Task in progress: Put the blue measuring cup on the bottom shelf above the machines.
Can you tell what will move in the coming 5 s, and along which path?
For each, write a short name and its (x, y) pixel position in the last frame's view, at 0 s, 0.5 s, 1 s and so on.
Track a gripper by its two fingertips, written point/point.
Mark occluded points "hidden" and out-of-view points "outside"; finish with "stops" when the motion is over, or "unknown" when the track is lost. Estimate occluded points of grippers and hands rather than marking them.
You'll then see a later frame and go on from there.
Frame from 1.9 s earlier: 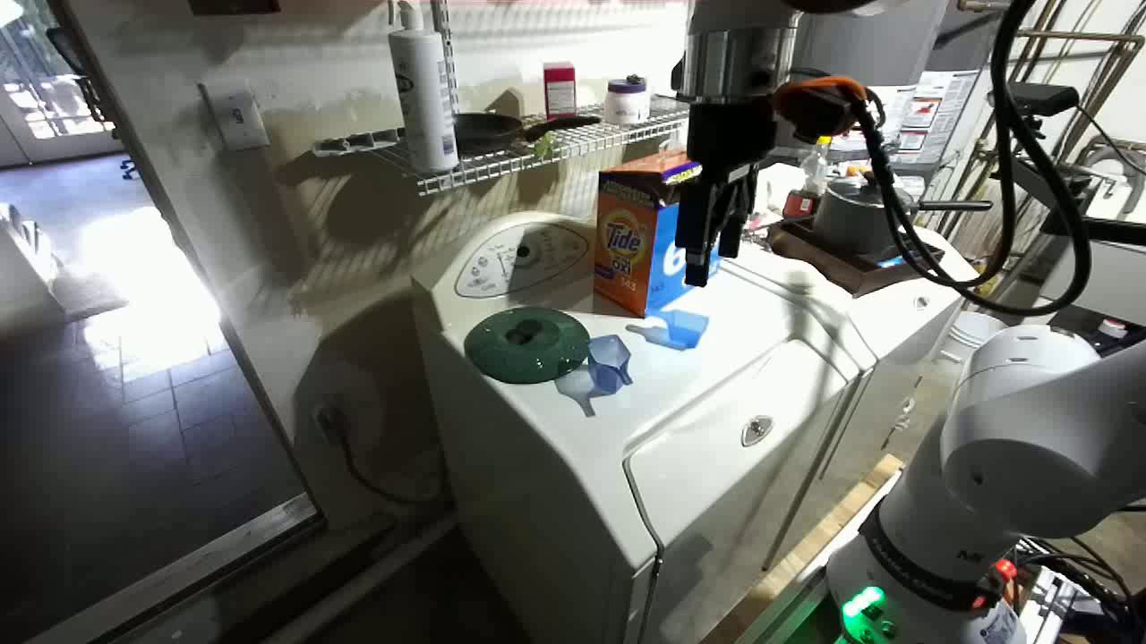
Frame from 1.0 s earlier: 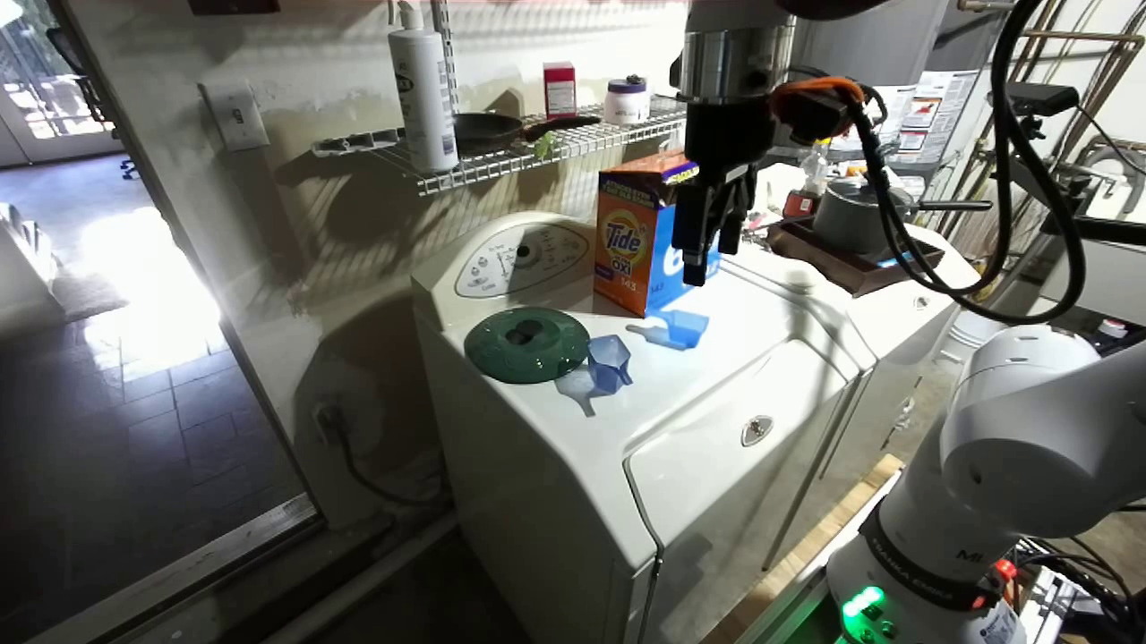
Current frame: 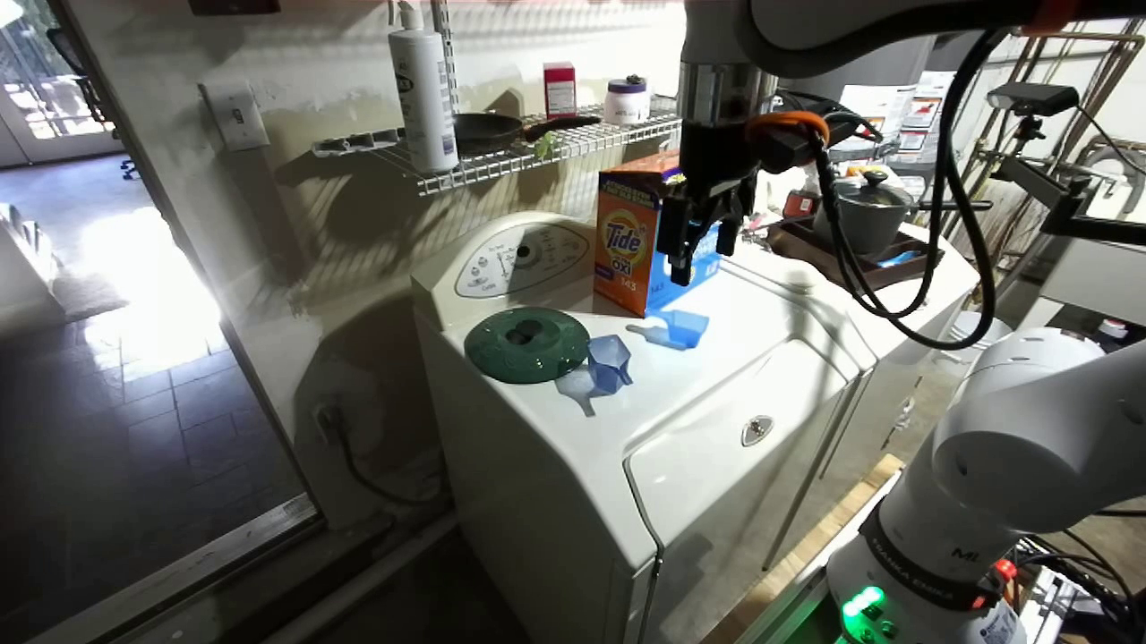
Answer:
gripper: (726, 255)/(685, 283) (746, 257)/(699, 282) (779, 255)/(730, 268) (782, 259)/(734, 269) (783, 270)/(747, 282) (779, 268)/(748, 287) (774, 267)/(747, 287) (749, 274)/(729, 295) (719, 283)/(702, 304) (694, 300)/(684, 315) (691, 313)/(689, 316)

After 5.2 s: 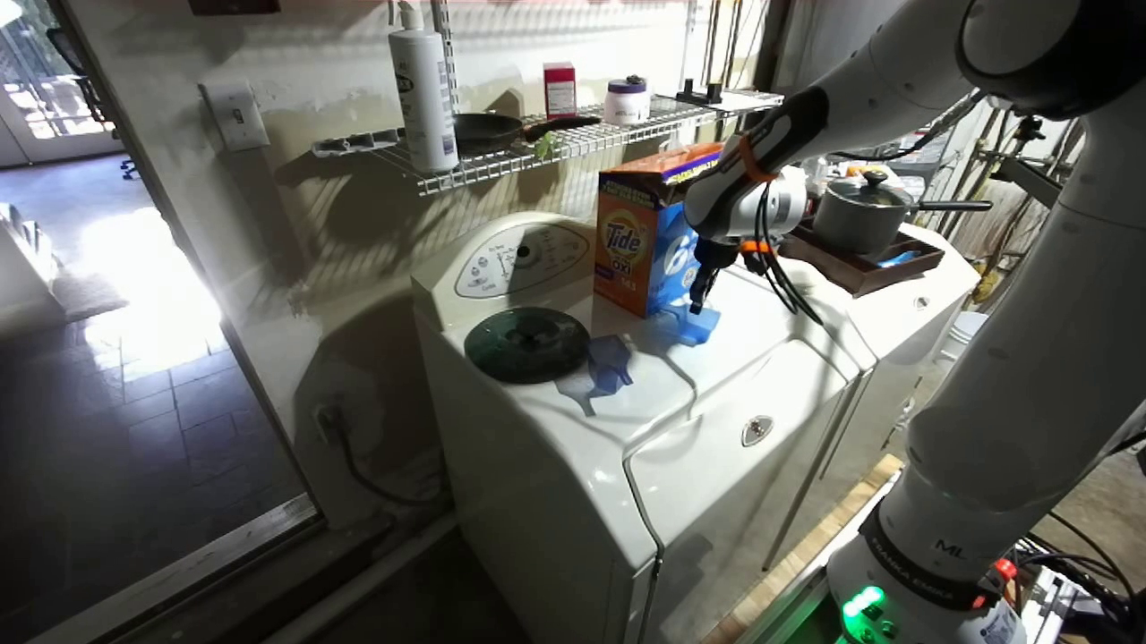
light blue measuring cup: (693, 324) (728, 292) (780, 244) (820, 209) (826, 199) (843, 170) hidden hidden hidden hidden hidden
gripper: (696, 310)/(695, 311) (724, 284)/(724, 285) (783, 225)/(783, 227) (819, 196)/(818, 198) (818, 196)/(818, 198) (842, 143)/(842, 145) (823, 89)/(824, 90) (773, 68)/(774, 69) (769, 64)/(770, 66) (725, 70)/(727, 71) (704, 71)/(705, 72)

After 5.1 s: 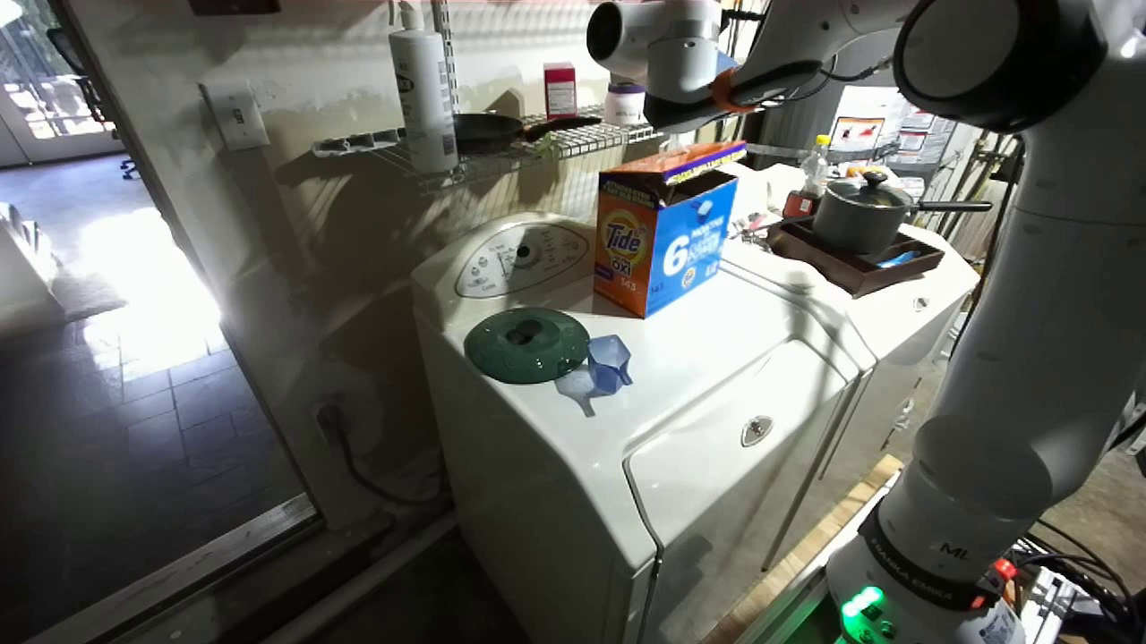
light blue measuring cup: hidden hidden hidden (648, 79) (642, 87) (635, 92) (632, 93) (630, 96) (628, 99) (628, 104) (629, 110)
gripper: (700, 73)/(702, 74) (673, 62)/(674, 63) (653, 66)/(654, 68) (637, 75)/(638, 76) (631, 82)/(632, 83) (625, 89)/(626, 90) (623, 89)/(624, 90) (621, 93)/(622, 94) (617, 95)/(618, 96) (616, 97)/(618, 98) (608, 91)/(624, 102)

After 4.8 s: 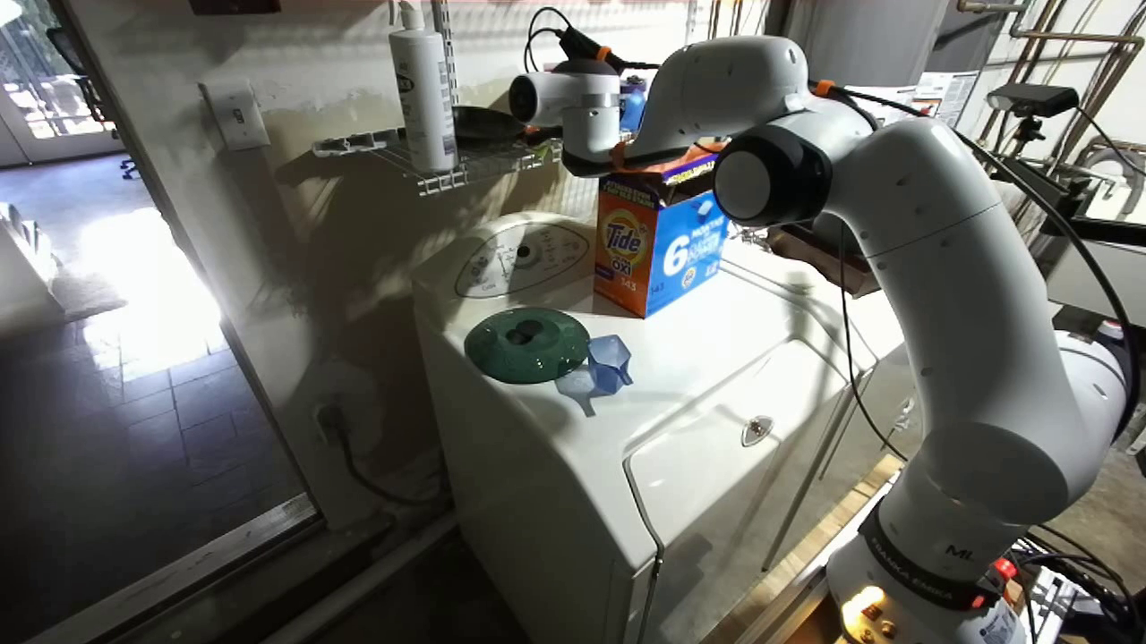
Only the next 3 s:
gripper: (612, 95)/(622, 101) (600, 82)/(625, 100) (605, 54)/(635, 76) (621, 40)/(648, 68) (630, 39)/(648, 76) (643, 52)/(649, 95) (677, 43)/(668, 87)

